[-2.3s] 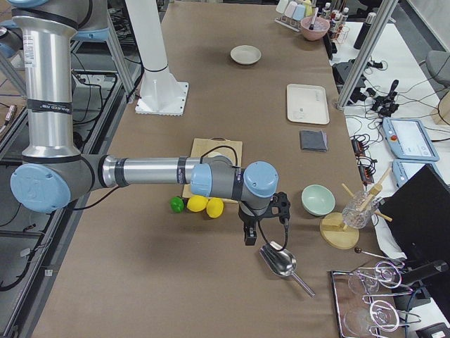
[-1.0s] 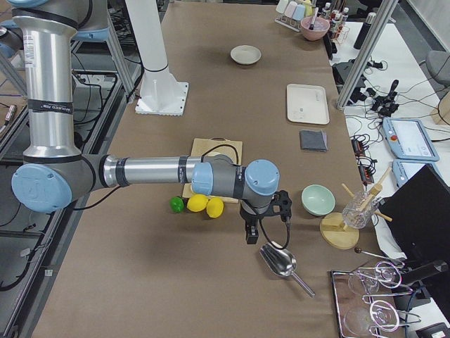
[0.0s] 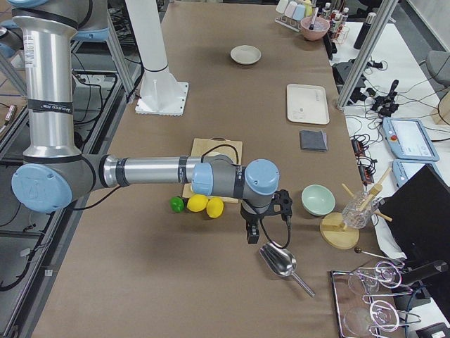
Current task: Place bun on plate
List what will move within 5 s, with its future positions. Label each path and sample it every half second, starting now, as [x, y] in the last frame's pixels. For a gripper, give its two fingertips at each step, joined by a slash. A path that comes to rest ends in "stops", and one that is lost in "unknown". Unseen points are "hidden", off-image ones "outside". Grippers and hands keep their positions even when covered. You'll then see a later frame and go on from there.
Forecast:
cream round plate: [245, 54] [245, 54] [245, 54] [245, 54] [245, 54] [245, 54] [245, 55] [247, 56] [252, 54] [257, 53] [253, 63]
robot's left gripper: outside outside outside [263, 11]/[263, 15] [255, 32]/[254, 38] [249, 42]/[248, 47] [248, 46]/[247, 49] [247, 45]/[247, 45] [249, 40]/[249, 40] [255, 41]/[255, 41] [256, 57]/[256, 57]
robot's right gripper: [248, 213]/[250, 238] [248, 212]/[250, 238] [251, 208]/[253, 233] [259, 198]/[263, 222] [265, 187]/[270, 210] [269, 170]/[272, 191] [264, 155]/[266, 175] [254, 153]/[256, 172] [251, 151]/[252, 170] [244, 142]/[244, 158] [231, 134]/[231, 149]

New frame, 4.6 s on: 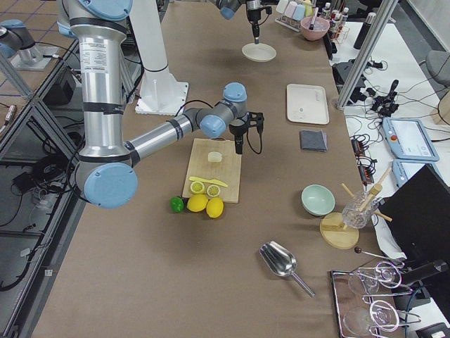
cream round plate: [259, 52] [252, 67] [245, 82] [238, 97] stops
pale small bun: [214, 157] [214, 157] [214, 157] [214, 157] [214, 157] [216, 156] [217, 155] [220, 149] [225, 124] [230, 105] [232, 102]
robot's left gripper: [256, 43]/[257, 43] [254, 62]/[254, 62] [242, 76]/[242, 76] [234, 83]/[234, 84] [234, 80]/[236, 84] [234, 77]/[236, 83] [235, 76]/[238, 82] [243, 69]/[245, 74] [256, 52]/[257, 58] [264, 34]/[264, 42] [266, 27]/[266, 35]
robot's right gripper: [241, 138]/[241, 154] [229, 135]/[229, 150] [222, 145]/[221, 160] [218, 150]/[217, 166] [217, 148]/[216, 163] [216, 149]/[215, 163] [217, 156]/[216, 162] [222, 149]/[222, 152] [230, 124]/[230, 125] [232, 103]/[232, 104] [236, 97]/[236, 99]

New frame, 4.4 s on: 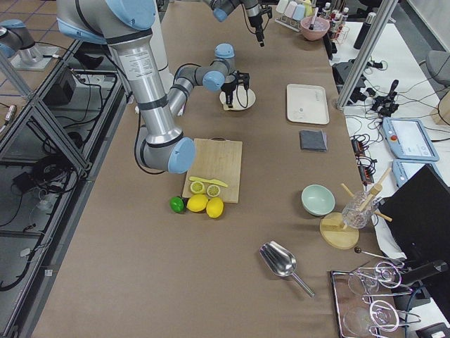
pale small bun: [229, 106] [232, 103] [234, 99] [236, 96] stops
robot's left gripper: [263, 38]/[263, 45] [266, 28]/[266, 36] [265, 28]/[266, 36] [264, 26]/[265, 35] [264, 26]/[264, 35] [262, 27]/[262, 35] [262, 9]/[260, 17] outside outside stops
robot's right gripper: [231, 107]/[231, 108] [234, 98]/[234, 99] [236, 98]/[236, 99] [237, 97]/[237, 100] [237, 90]/[236, 100] [241, 87]/[240, 98] [246, 98]/[246, 109] [254, 130]/[258, 145] [260, 164]/[265, 184] [260, 197]/[264, 221] [259, 206]/[262, 231]

